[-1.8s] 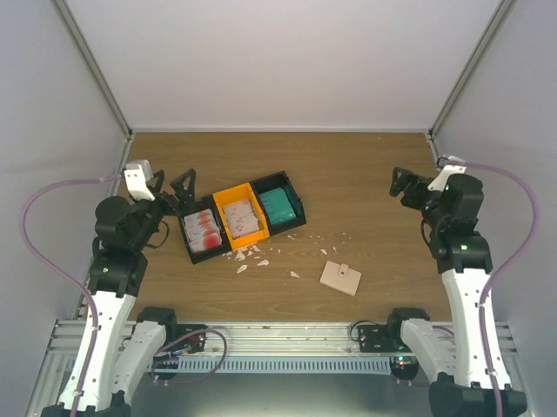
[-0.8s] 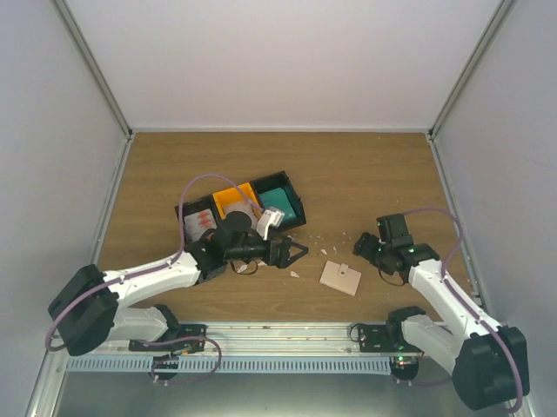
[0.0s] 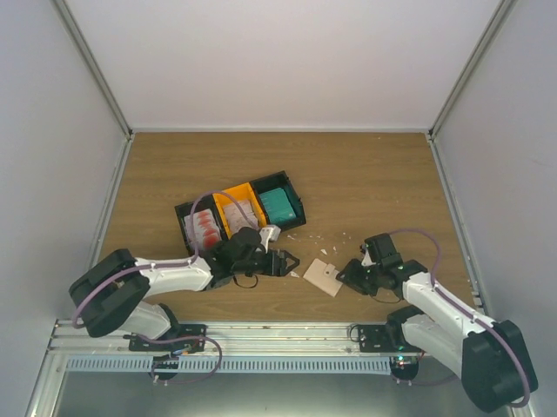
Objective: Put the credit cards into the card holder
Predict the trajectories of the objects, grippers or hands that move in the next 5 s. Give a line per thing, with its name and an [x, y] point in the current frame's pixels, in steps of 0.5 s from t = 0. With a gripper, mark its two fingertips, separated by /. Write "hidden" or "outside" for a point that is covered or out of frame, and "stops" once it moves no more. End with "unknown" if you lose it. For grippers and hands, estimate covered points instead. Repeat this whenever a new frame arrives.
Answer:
beige card holder: [324, 277] [317, 276] [312, 276] [304, 273] [296, 268] [295, 264] [293, 262] [291, 258] stops
robot's left gripper: [283, 261]/[299, 262] [280, 273]/[294, 272] [285, 273]/[296, 272] [292, 274]/[302, 272] [294, 276]/[297, 276] [296, 269]/[298, 269] [293, 268]/[295, 268] [291, 262]/[293, 263] stops
robot's right gripper: [337, 277]/[345, 283] [331, 272]/[345, 279] [325, 277]/[333, 279] [309, 280]/[315, 281] [309, 274]/[315, 274] [298, 257]/[314, 257] [296, 260]/[311, 260] [318, 258]/[331, 258] [301, 253]/[318, 253] [303, 257]/[317, 257] [297, 250]/[318, 250]

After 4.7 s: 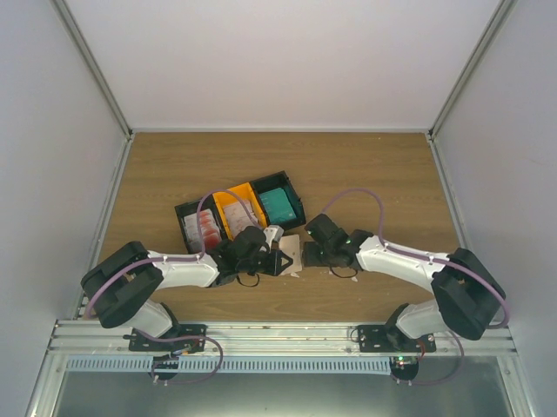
beige card holder: [290, 255] [290, 255] [292, 256] [302, 260] [306, 251] [303, 252] [307, 251] [310, 250] [313, 249] [315, 251] [317, 251]
robot's left gripper: [289, 261]/[292, 261] [289, 261]/[292, 261] [288, 261]/[293, 262] [281, 262]/[297, 263] [279, 261]/[293, 261] [279, 259]/[290, 260] [290, 256]/[297, 256] [307, 251]/[314, 251] [317, 247]/[323, 247] [317, 247]/[321, 247] [303, 249]/[309, 249]
robot's right gripper: [303, 255]/[322, 255] [299, 251]/[313, 251] [307, 255]/[308, 255] [322, 260]/[323, 260] [315, 245]/[316, 245] [321, 242]/[322, 242] [337, 244]/[338, 244] [342, 246]/[348, 245] [333, 231]/[342, 231] [322, 237]/[325, 237] [321, 250]/[327, 249]

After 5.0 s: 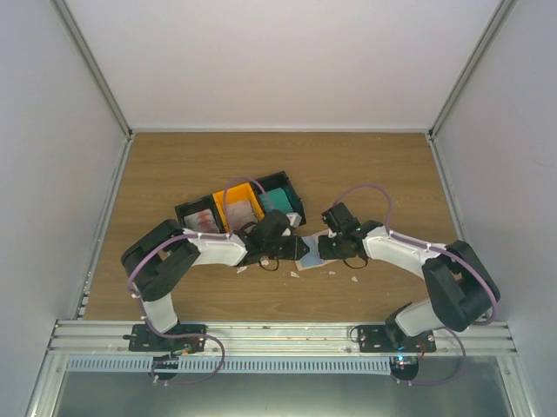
robot's left gripper: [302, 249]/[308, 249] [294, 253]/[298, 253] [293, 256]/[295, 255] [296, 251]/[303, 251] [280, 211]/[293, 215] [281, 185]/[291, 192] [280, 202]/[287, 208] [281, 205]/[289, 213] [285, 210]/[288, 213] [286, 207]/[289, 209] [291, 212]/[294, 214]
robot's right gripper: [321, 250]/[328, 250] [314, 255]/[329, 253] [315, 255]/[329, 254] [320, 246]/[335, 247] [303, 240]/[318, 240] [304, 222]/[319, 226] [302, 227]/[315, 230] [301, 220]/[312, 222] [301, 222]/[311, 224] stops

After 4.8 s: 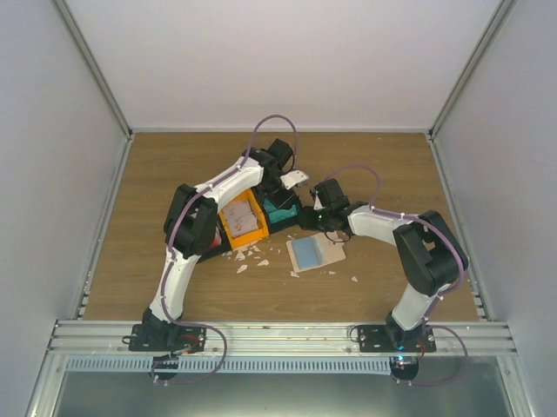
robot's left gripper: [289, 207]/[291, 210] [290, 216]/[293, 220] [287, 214]/[297, 224] [287, 217]/[295, 226] [289, 219]/[294, 225] [288, 218]/[294, 224] [288, 215]/[295, 224] [284, 219]/[292, 228] [286, 220]/[292, 227] [287, 220]/[291, 225] [288, 221]/[290, 223]
robot's right gripper: [298, 220]/[307, 222] [302, 221]/[312, 223] [304, 222]/[314, 224] [310, 229]/[320, 231] stops

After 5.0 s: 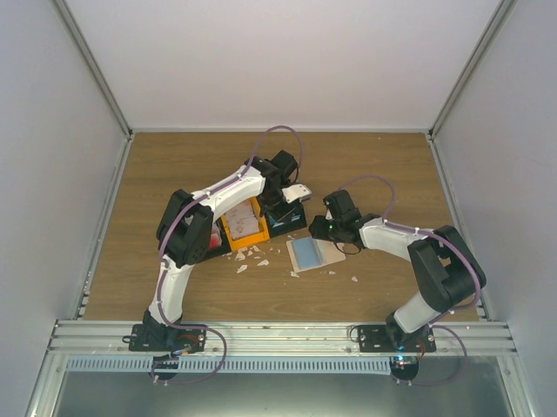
teal credit card: [280, 208] [281, 209] [281, 204] [288, 194] [295, 184] [301, 181] [309, 204] [322, 232] [325, 237] [321, 246] [318, 252]
robot's left gripper: [288, 221]/[290, 223] [288, 219]/[289, 219] [282, 199]/[283, 200] [290, 174]/[290, 174] [292, 174]/[293, 174] [291, 176]/[293, 176] [271, 218]/[287, 219] [263, 245]/[276, 247] [263, 239]/[275, 240] [269, 242]/[281, 243] [274, 254]/[283, 255]
robot's right gripper: [310, 228]/[320, 230] [310, 228]/[320, 230] [310, 215]/[323, 217] [303, 191]/[318, 191] [305, 184]/[309, 184] [300, 184]/[300, 184] [312, 210]/[313, 210] [322, 238]/[323, 238] [326, 243]/[326, 243] [321, 250]/[321, 250] [319, 258]/[319, 258]

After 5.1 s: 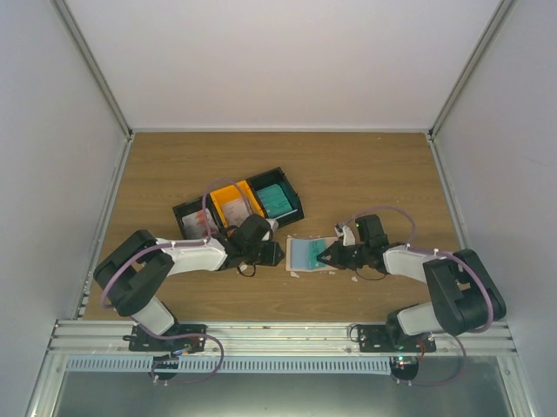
teal credit card: [318, 254] [314, 254] [312, 253] [308, 253] [303, 253] [301, 253] [302, 253] [305, 252] stops
robot's left gripper: [275, 255]/[284, 256] [279, 259]/[285, 259] [281, 259]/[285, 260] [281, 259]/[285, 260] [281, 259]/[285, 260] [281, 260]/[284, 260] [285, 260]/[287, 261] [284, 261]/[287, 262] [285, 261]/[287, 262] [286, 260]/[288, 260] [289, 258]/[292, 258]
robot's right gripper: [318, 259]/[319, 259] [315, 258]/[315, 258] [312, 256]/[312, 257] [308, 256]/[309, 257] [304, 257]/[304, 257] [300, 256]/[301, 256] [301, 252]/[309, 256] [295, 250]/[311, 254] [305, 248]/[324, 251] [304, 249]/[322, 250] [297, 252]/[315, 250]

